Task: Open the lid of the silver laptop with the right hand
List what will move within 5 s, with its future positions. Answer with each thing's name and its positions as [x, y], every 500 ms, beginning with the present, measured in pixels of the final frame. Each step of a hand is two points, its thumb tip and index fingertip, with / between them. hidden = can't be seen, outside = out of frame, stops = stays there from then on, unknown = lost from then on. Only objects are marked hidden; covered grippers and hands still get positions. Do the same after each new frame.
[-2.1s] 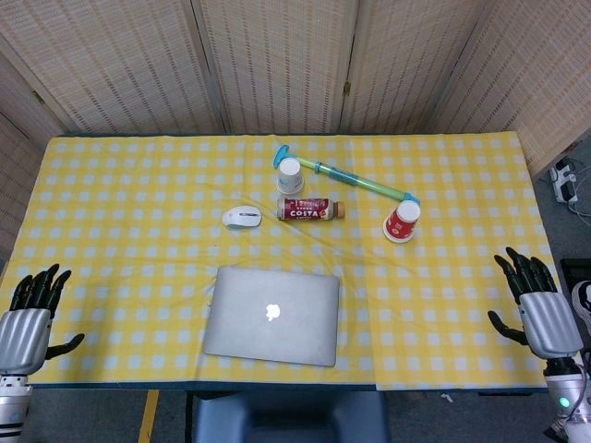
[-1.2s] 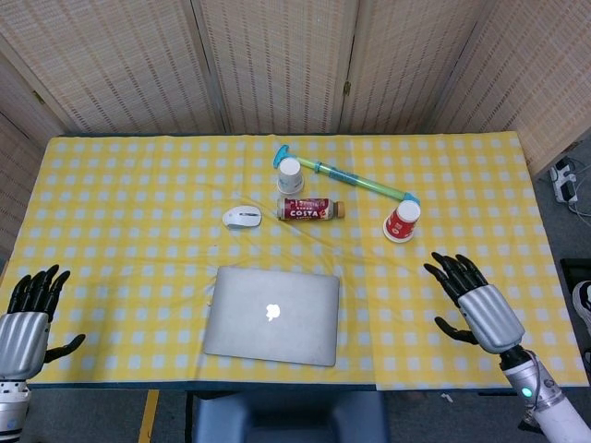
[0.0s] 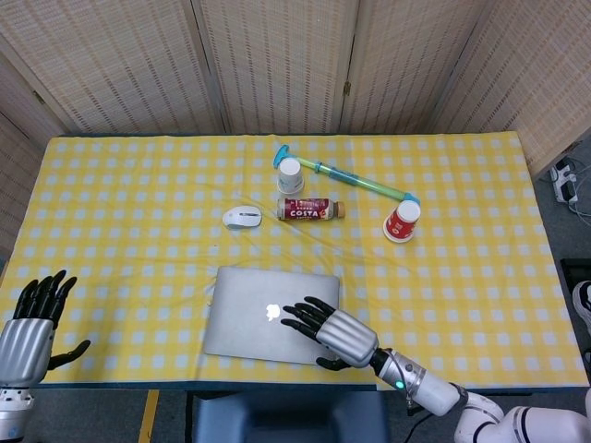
silver laptop: [273, 315] [273, 315] [273, 315] [273, 315] [273, 314] [273, 312] [273, 308] [273, 299] [273, 295] stops
left robot hand: [89, 341]/[76, 278] [88, 344]/[74, 280] [84, 348]/[70, 283] [84, 347]/[68, 283] [82, 346]/[66, 283] [82, 346]/[67, 282] [84, 346]/[69, 282] [95, 343]/[85, 281] [129, 337]/[143, 295] [160, 342]/[186, 313] [191, 347]/[222, 323]
right robot hand: [317, 361]/[282, 321] [288, 370]/[251, 335] [273, 367]/[237, 332] [267, 365]/[230, 332] [263, 363]/[227, 330] [263, 360]/[228, 326] [263, 356]/[228, 324] [260, 344]/[229, 320] [259, 332]/[225, 311] [257, 325]/[224, 305] [257, 322]/[223, 302]

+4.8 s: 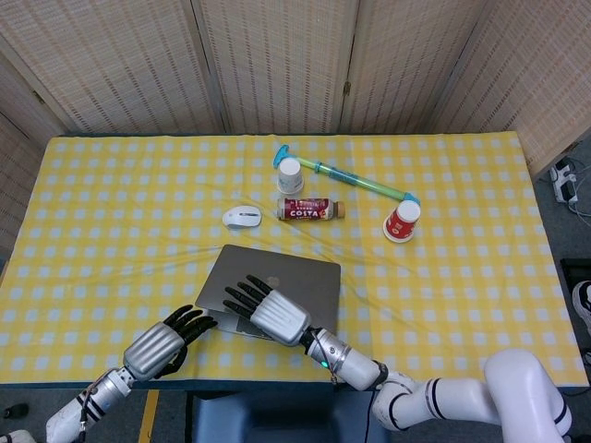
silver laptop: [272, 292] [272, 292] [273, 291] [275, 290] [276, 288] [279, 281] [280, 268] [281, 261] stops
left robot hand: [186, 348]/[217, 323] [200, 345]/[231, 323] [204, 344]/[234, 324] [205, 344]/[235, 324] [207, 344]/[235, 324] [207, 344]/[235, 324] [206, 344]/[235, 324] [205, 344]/[233, 323] [202, 343]/[231, 321] [154, 314]/[175, 281] [95, 309]/[102, 268]
right robot hand: [257, 323]/[223, 302] [257, 321]/[223, 301] [259, 316]/[225, 295] [268, 303]/[236, 278] [277, 281]/[246, 254] [291, 249]/[263, 217] [305, 218]/[281, 185] [316, 203]/[296, 169] [320, 200]/[300, 166] [385, 229]/[364, 191] [464, 277]/[450, 235]

